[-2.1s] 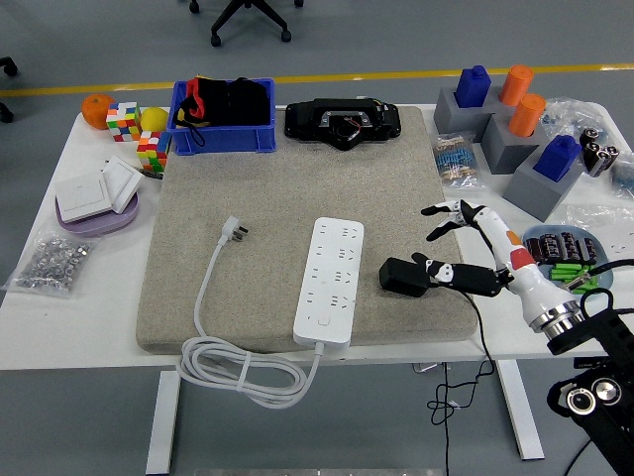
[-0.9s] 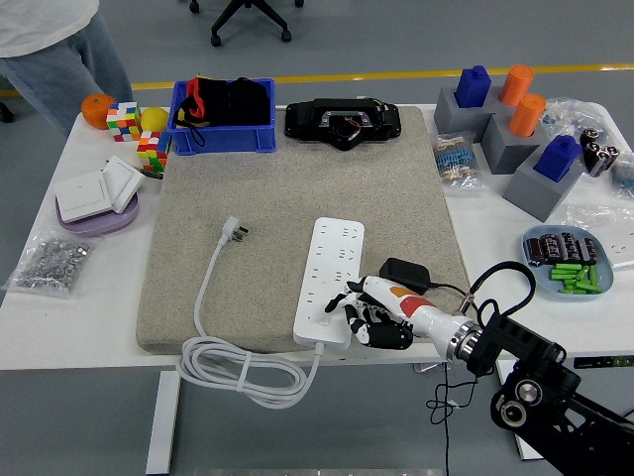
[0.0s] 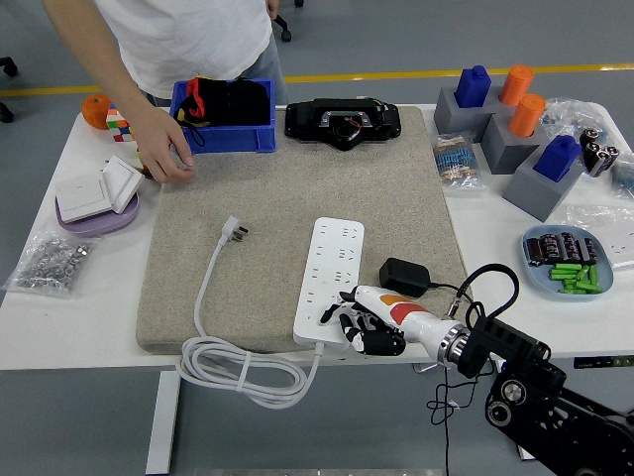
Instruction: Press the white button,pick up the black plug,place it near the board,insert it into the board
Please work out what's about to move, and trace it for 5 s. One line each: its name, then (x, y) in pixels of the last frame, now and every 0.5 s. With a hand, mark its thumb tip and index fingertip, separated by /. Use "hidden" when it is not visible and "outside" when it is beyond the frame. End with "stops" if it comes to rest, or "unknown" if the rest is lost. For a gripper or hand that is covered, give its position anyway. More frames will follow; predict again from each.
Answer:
black and white robot hand: (343, 315)/(322, 321) (346, 317)/(327, 325) (343, 317)/(323, 325) (341, 314)/(323, 323) (343, 312)/(324, 321) (344, 311)/(326, 321) (346, 310)/(327, 322) (346, 300)/(328, 311) (359, 269)/(340, 273) (379, 268)/(371, 242) (374, 294)/(383, 235)
human hand on the left: (190, 164)/(192, 176) (199, 180)/(197, 189) (220, 208)/(217, 223) (271, 265)/(265, 295) (305, 268)/(297, 297) (325, 229)/(311, 265) (331, 218)/(316, 258) (331, 218)/(316, 258) (329, 217)/(315, 257) (314, 252)/(301, 296) (298, 304)/(293, 344)
human hand on the right: (269, 12)/(272, 19) (341, 34)/(347, 41) (348, 60)/(349, 64) (341, 93)/(360, 100) (325, 102)/(355, 104) stops

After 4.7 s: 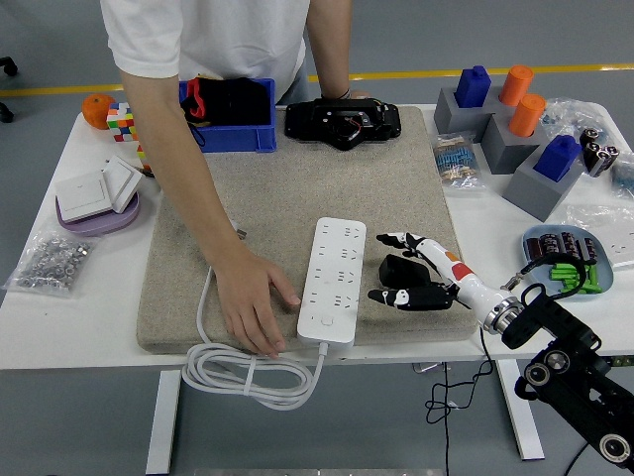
black power adapter plug: (404, 274) (404, 277) (404, 277) (404, 277) (404, 275) (399, 266) (377, 256) (355, 264) (352, 268) (358, 265) (359, 265)
black and white robot hand: (369, 294)/(377, 237) (377, 294)/(387, 233) (388, 298)/(389, 246) (392, 297)/(391, 253) (394, 293)/(393, 254) (389, 283)/(387, 245) (368, 275)/(364, 234) (347, 283)/(340, 242) (343, 286)/(335, 246) (349, 283)/(342, 243) (350, 283)/(344, 243)
human hand on the left: (298, 302)/(282, 348) (298, 304)/(302, 341) stops

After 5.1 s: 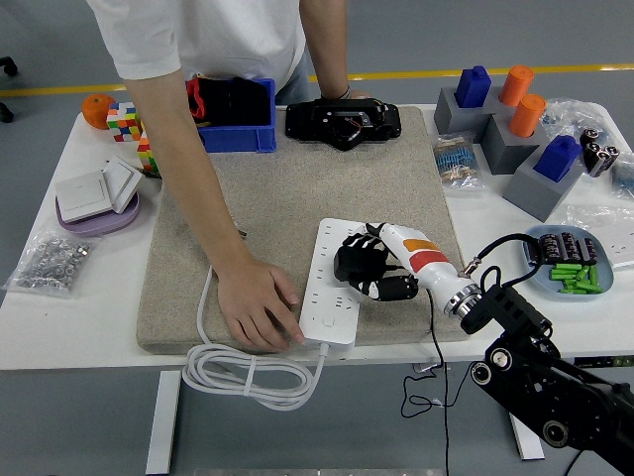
black and white robot hand: (351, 283)/(344, 243) (350, 286)/(343, 247) (351, 285)/(344, 247) (351, 287)/(343, 250) (354, 288)/(345, 252) (353, 288)/(344, 251) (354, 289)/(344, 250) (354, 289)/(343, 247) (354, 290)/(340, 244) (339, 283)/(339, 221) (369, 281)/(363, 222)

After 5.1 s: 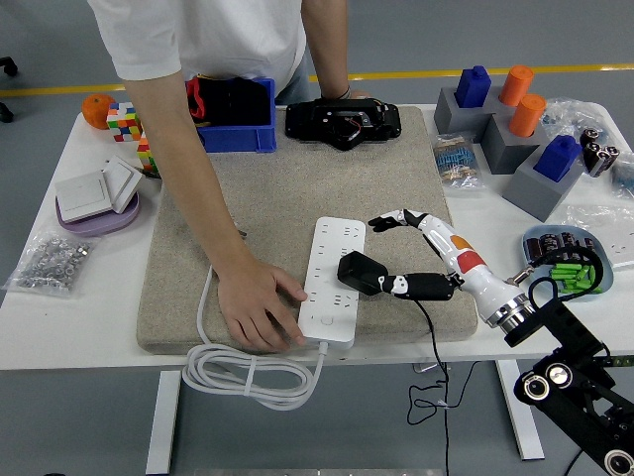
black and white robot hand: (377, 281)/(369, 223) (358, 287)/(357, 251) (349, 289)/(351, 262) (339, 288)/(338, 262) (334, 282)/(332, 258) (333, 278)/(331, 258) (350, 265)/(334, 234) (398, 214)/(395, 190) (486, 206)/(500, 170) (527, 201)/(551, 169) (558, 187)/(584, 151)
human hand on the left: (305, 297)/(302, 343) (305, 297)/(302, 343) (305, 297)/(302, 343) (305, 297)/(302, 343) (306, 297)/(303, 343) (306, 297)/(303, 343) (306, 297)/(303, 343) (173, 147)/(181, 186) outside outside outside
human hand on the right: (325, 102)/(355, 104) (325, 102)/(355, 104) (325, 102)/(355, 104) (325, 102)/(355, 104) (325, 102)/(355, 104) (325, 102)/(355, 104) (325, 102)/(355, 104) (325, 102)/(355, 104) (281, 64)/(295, 62) (121, 26)/(135, 32) outside

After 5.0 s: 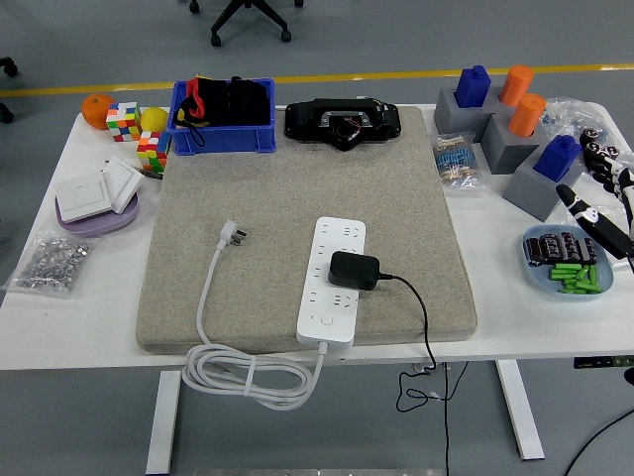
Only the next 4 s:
black and white robot hand: (558, 187)/(584, 151) (569, 180)/(588, 147) (571, 170)/(601, 136) (569, 178)/(598, 142) (562, 191)/(590, 152) (551, 194)/(574, 159) (545, 193)/(567, 158) (566, 185)/(578, 160) (564, 183)/(576, 158)

